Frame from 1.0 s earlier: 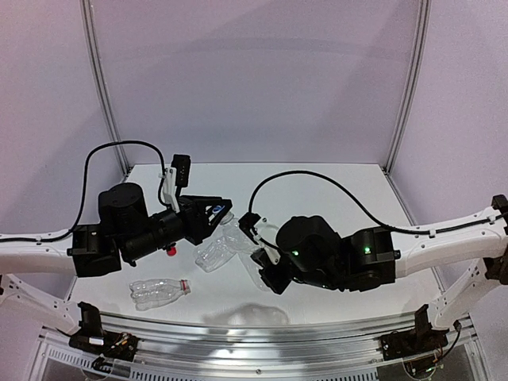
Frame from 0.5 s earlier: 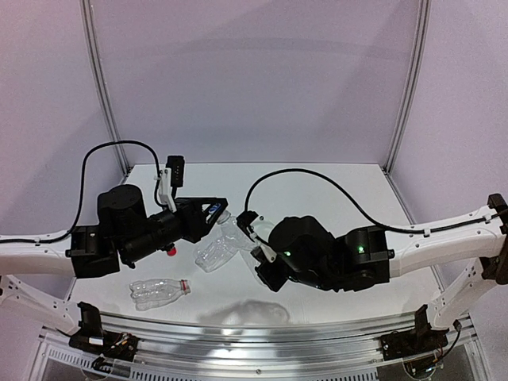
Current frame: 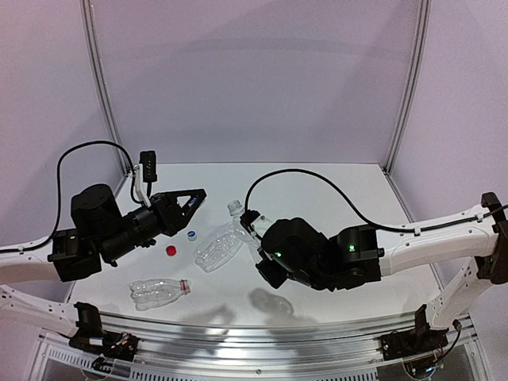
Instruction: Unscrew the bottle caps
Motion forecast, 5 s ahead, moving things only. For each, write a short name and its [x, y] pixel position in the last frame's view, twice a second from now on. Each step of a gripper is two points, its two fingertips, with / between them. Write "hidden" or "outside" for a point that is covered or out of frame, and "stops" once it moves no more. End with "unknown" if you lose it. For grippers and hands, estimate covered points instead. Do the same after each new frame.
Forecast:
clear plastic bottle: [252, 241] [256, 239] [259, 235] [261, 233] [263, 231] [274, 230] [278, 226] [283, 234] [280, 237] [274, 248] [266, 254]
blue and white bottle cap: [192, 203] [177, 196] hidden hidden [191, 247] stops
left gripper: [204, 191]/[202, 198] [186, 190]/[186, 198] [186, 207]/[186, 216] [186, 220]/[186, 230] [187, 216]/[187, 230] [177, 201]/[174, 221] [161, 191]/[158, 218] stops
right gripper: [256, 252]/[271, 240] [257, 250]/[274, 240] [258, 249]/[276, 239] [259, 248]/[278, 239] [260, 246]/[279, 237] [269, 246]/[289, 239] [269, 245]/[291, 240] [274, 252]/[297, 246] [278, 247]/[301, 241] [274, 232]/[305, 231] [273, 210]/[286, 238]

